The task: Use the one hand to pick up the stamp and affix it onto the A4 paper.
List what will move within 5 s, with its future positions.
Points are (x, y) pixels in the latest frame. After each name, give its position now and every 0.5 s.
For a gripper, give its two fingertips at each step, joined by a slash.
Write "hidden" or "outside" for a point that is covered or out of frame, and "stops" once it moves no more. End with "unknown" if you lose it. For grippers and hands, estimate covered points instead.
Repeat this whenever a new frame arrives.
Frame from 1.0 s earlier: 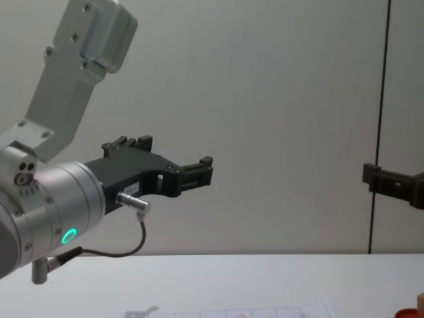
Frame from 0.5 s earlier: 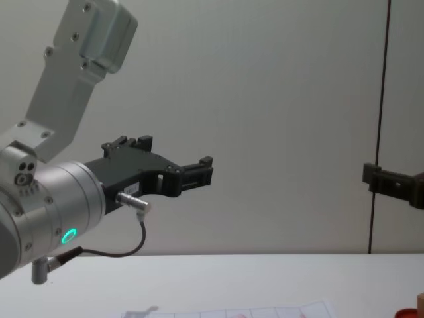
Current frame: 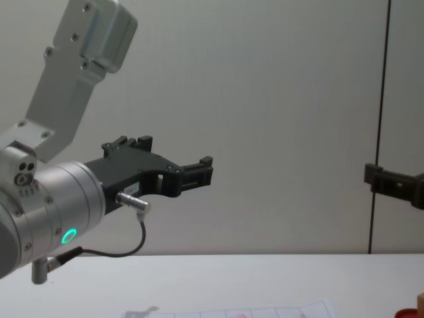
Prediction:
wooden stamp: (423, 308) (423, 308) (423, 308) (423, 308) (423, 308) (421, 307) (419, 306) (417, 306) (415, 313) (414, 301) (404, 257)
round red ink pad: (413, 317) (413, 317) (413, 317) (413, 317) (413, 317) (413, 317) (413, 317) (412, 317) (411, 317) (408, 314) (407, 312)
right gripper: (370, 172)/(423, 153) (405, 191)/(423, 174) (410, 229)/(423, 210) (415, 266)/(423, 246) (421, 303)/(423, 282) (417, 301)/(423, 285) (413, 299)/(423, 289) (410, 300)/(423, 293) (407, 310)/(423, 303) (405, 303)/(423, 296) (394, 260)/(412, 253)

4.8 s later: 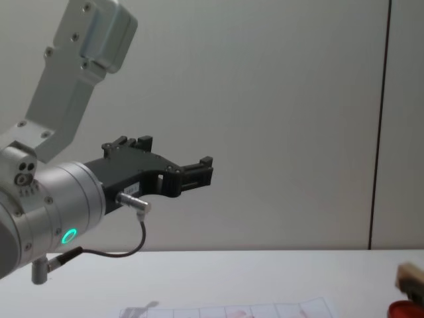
wooden stamp: (412, 280) (392, 223) (342, 258) (330, 281) (318, 304) hidden (314, 305) (342, 256) (405, 220) (415, 237) (417, 261)
right gripper: (403, 284)/(421, 276) (380, 225)/(399, 219) (330, 262)/(348, 256) (319, 284)/(338, 280) (308, 305)/(327, 304) (300, 317)/(320, 317) (301, 316)/(320, 312) (329, 264)/(348, 258) (392, 227)/(411, 221) (408, 244)/(420, 238) (411, 269)/(423, 262)

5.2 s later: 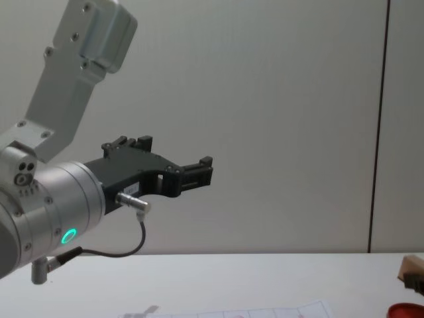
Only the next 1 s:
wooden stamp: (415, 272) (411, 302) (411, 302)
right gripper: (408, 280)/(423, 274) (397, 296)/(423, 288) (394, 263)/(423, 246)

